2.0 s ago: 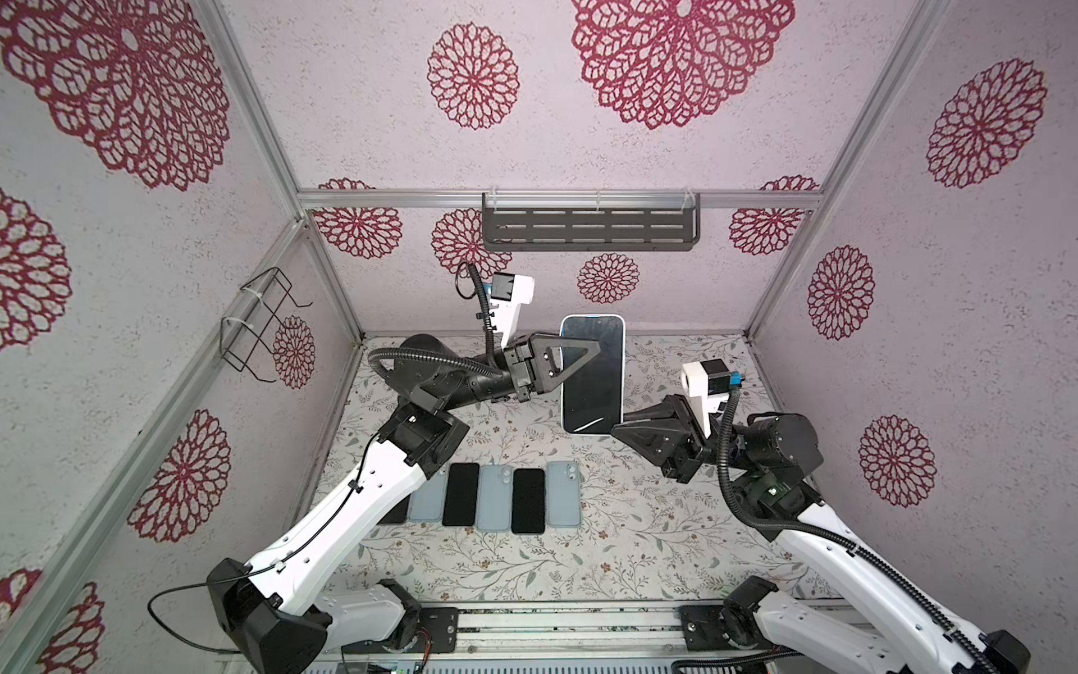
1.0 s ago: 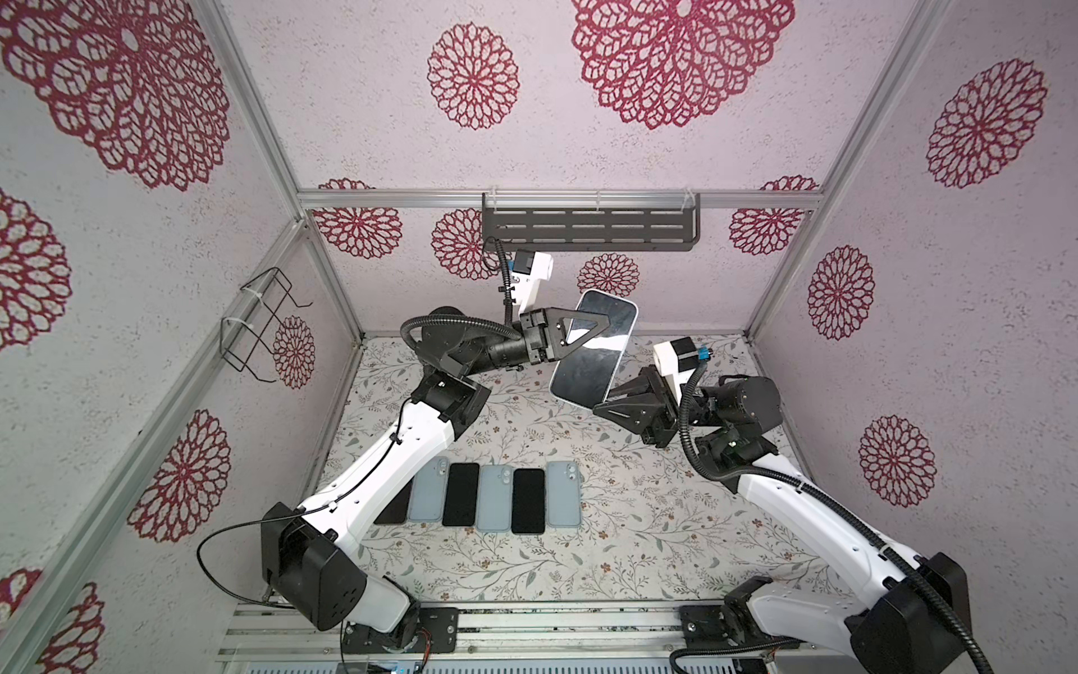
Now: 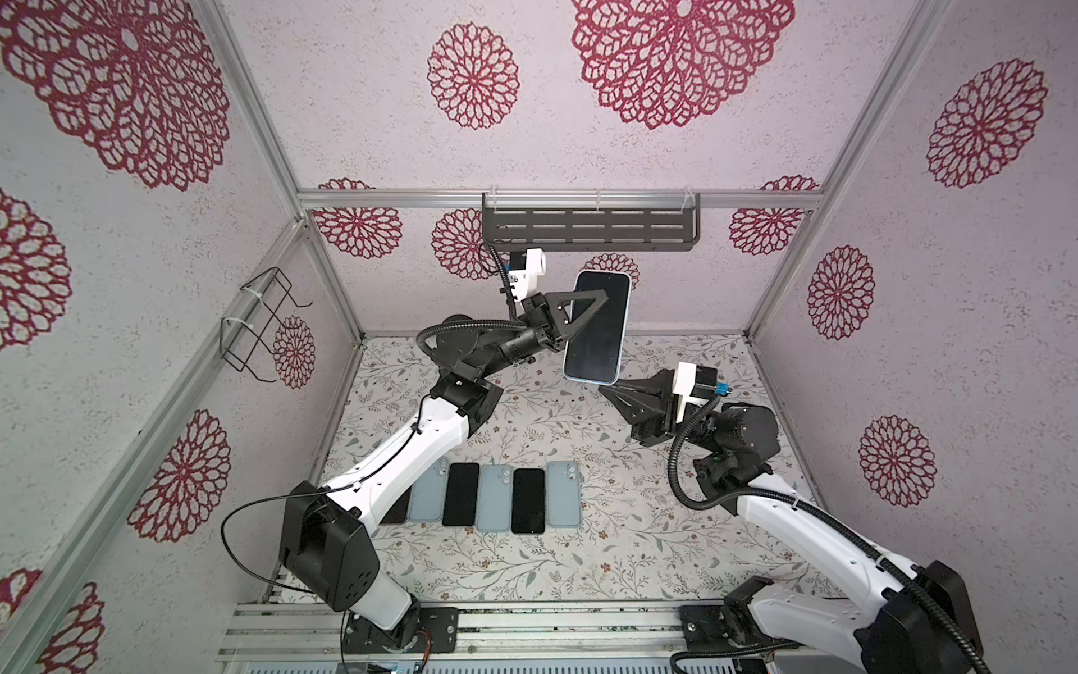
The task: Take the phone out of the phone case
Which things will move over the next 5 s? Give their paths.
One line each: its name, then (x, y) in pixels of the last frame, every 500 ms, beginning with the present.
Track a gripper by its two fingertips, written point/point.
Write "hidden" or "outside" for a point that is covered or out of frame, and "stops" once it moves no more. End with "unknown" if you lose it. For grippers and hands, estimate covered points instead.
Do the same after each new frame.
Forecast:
black phone: (596, 327) (595, 331) (595, 334) (595, 334) (593, 332) (598, 327) (604, 321) (608, 316) (610, 312) (630, 344) (638, 367)
light blue phone case: (596, 329) (595, 334) (595, 337) (595, 335) (593, 334) (598, 329) (604, 324) (608, 319) (610, 313) (630, 345) (638, 367)
robot's left gripper: (606, 299)/(606, 297) (607, 307)/(607, 305) (600, 303)/(599, 302) (600, 301)/(599, 299) (601, 301)/(600, 299) (603, 297)/(601, 296) (622, 293)/(620, 292) (619, 288)/(618, 287) (619, 284)/(618, 282) (614, 275)/(612, 274) (647, 332)/(646, 331)
robot's right gripper: (601, 387)/(602, 381) (603, 412)/(610, 387) (625, 411)/(624, 375) (618, 403)/(612, 368) (610, 393)/(606, 372) (609, 389)/(608, 382) (620, 386)/(619, 379) (622, 378)/(621, 373) (625, 373)/(624, 368) (617, 358)/(617, 355) (607, 347)/(608, 339)

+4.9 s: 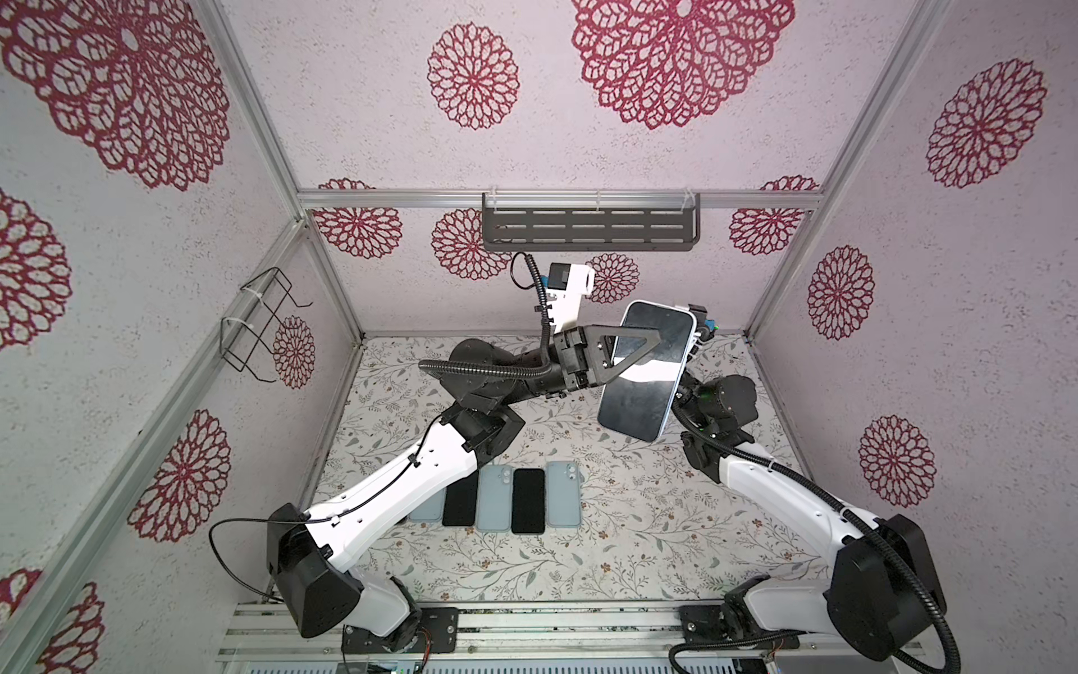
black phone: (647, 371) (603, 351) (586, 342) (588, 346) (588, 350) (589, 349) (602, 360) (612, 389) (621, 426) (627, 466) (628, 479)
light blue phone case: (647, 371) (603, 353) (586, 344) (588, 348) (588, 351) (589, 351) (602, 361) (612, 392) (621, 429) (627, 468) (628, 480)
robot's left gripper: (658, 334)/(656, 333) (593, 316)/(593, 314) (588, 312)/(589, 311) (589, 316)/(590, 315) (591, 321)/(591, 320) (593, 322)/(593, 320) (607, 332)/(608, 331) (609, 343)/(610, 342) (622, 413)/(633, 407) (612, 444)/(636, 434) (605, 458)/(641, 465)
robot's right gripper: (603, 337)/(604, 332) (640, 395)/(639, 377) (605, 422)/(601, 402) (601, 412)/(597, 395) (594, 408)/(592, 393) (595, 406)/(593, 392) (605, 395)/(601, 383) (612, 398)/(611, 396) (630, 451)/(631, 451) (633, 485)/(634, 486) (634, 496)/(635, 498)

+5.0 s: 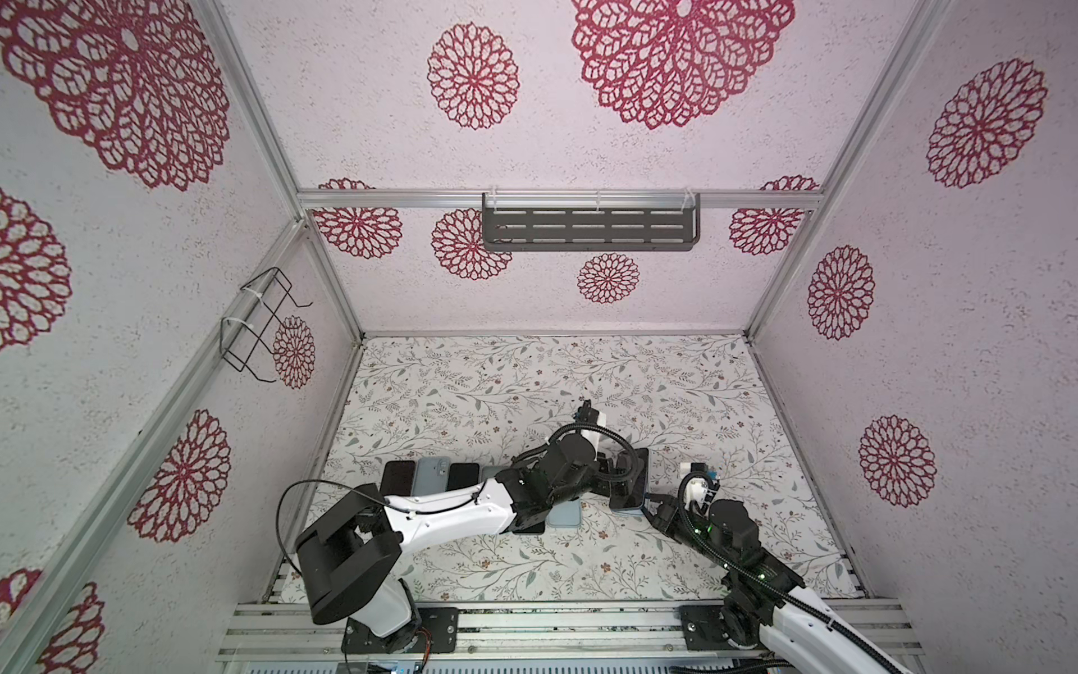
black phone: (628, 479) (631, 481) (633, 484) (633, 487) (630, 494) (616, 489) (602, 485) (597, 488) stops
light blue phone case: (628, 480) (632, 483) (635, 485) (638, 489) (642, 490) (643, 487) (645, 484) (648, 487) (650, 489) (642, 493) (633, 497)
robot's left gripper: (605, 458)/(641, 465) (608, 482)/(643, 513) (612, 481)/(642, 513) (630, 494)/(642, 507) (631, 497)/(635, 500) (614, 485)/(618, 488) (610, 486)/(612, 489) (612, 497)/(614, 500) (613, 499)/(620, 508) (571, 479)/(607, 501) (501, 469)/(551, 477)
robot's right gripper: (634, 496)/(635, 498) (635, 500)/(637, 502) (634, 501)/(636, 503) (635, 502)/(637, 504) (635, 503)/(637, 505) (642, 508)/(644, 509) (650, 508)/(653, 509) (653, 511)/(656, 512) (654, 514)/(657, 515) (649, 517)/(653, 518) (642, 514)/(645, 515)

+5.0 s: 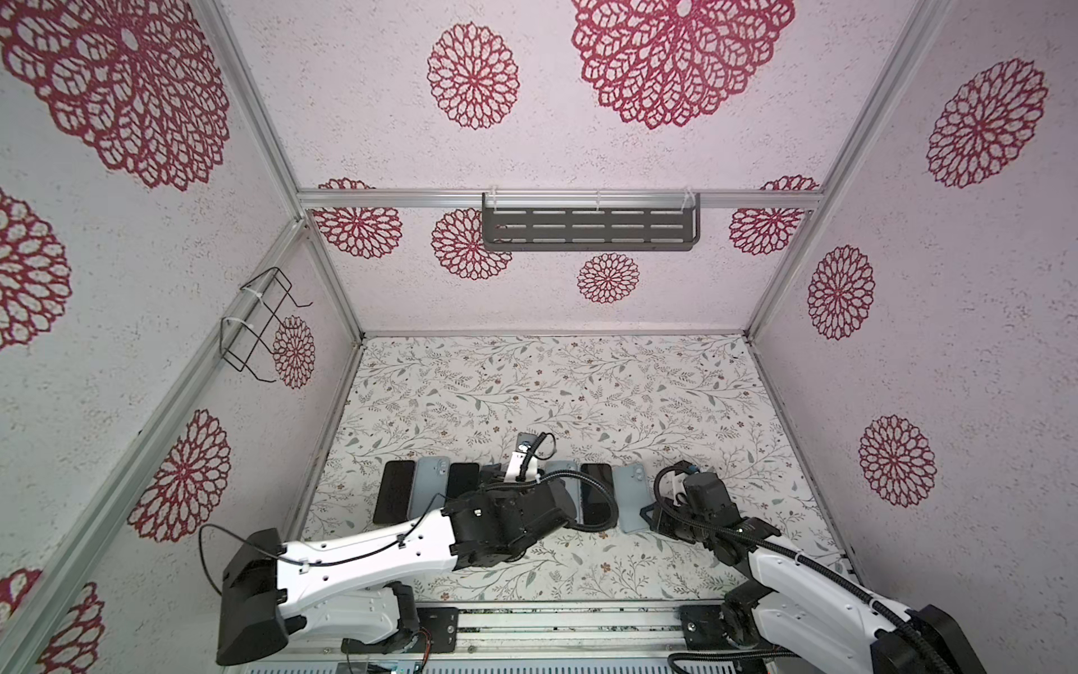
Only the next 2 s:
robot's left gripper: (501, 469)/(551, 477) (445, 464)/(496, 459) (378, 455)/(428, 435) (352, 467)/(396, 446) (358, 422)/(399, 408)
robot's right gripper: (642, 514)/(645, 515) (632, 507)/(643, 511) (642, 462)/(681, 470) (686, 441)/(730, 448) (693, 434)/(737, 440)

